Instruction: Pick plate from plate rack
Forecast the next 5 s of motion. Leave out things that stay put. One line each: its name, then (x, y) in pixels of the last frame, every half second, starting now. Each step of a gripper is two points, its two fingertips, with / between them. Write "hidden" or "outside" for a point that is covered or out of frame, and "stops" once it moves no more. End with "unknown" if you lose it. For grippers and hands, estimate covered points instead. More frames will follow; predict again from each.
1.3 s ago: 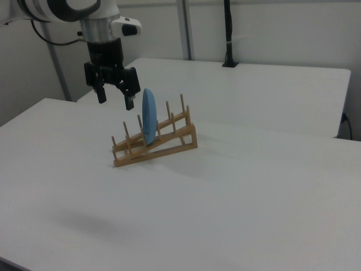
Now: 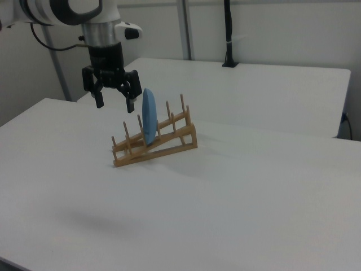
blue plate: (149, 117) (149, 117) (149, 117) (149, 117) (149, 117) (149, 117) (149, 117) (150, 117) (150, 117) (144, 116) (137, 114)
gripper: (131, 112)/(103, 107) (124, 108)/(97, 106) (123, 93)/(98, 93) (138, 85)/(117, 89) (154, 94)/(140, 100) (150, 97)/(143, 100) (152, 101)/(145, 105) (152, 101)/(148, 103) (154, 99)/(153, 100) (156, 84)/(155, 85) (161, 77)/(160, 78)

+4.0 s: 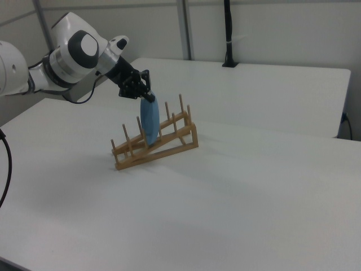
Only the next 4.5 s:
blue plate: (150, 117) (144, 116) (137, 114) (130, 112) (121, 142) (112, 173) (102, 205) stops
gripper: (154, 99)/(153, 100) (156, 83)/(154, 84) (161, 77)/(160, 78) (153, 100)/(151, 100) (133, 151)/(132, 151) (134, 186)/(133, 186) (137, 193)/(131, 194) (145, 163)/(123, 165) (138, 123)/(110, 123) unknown

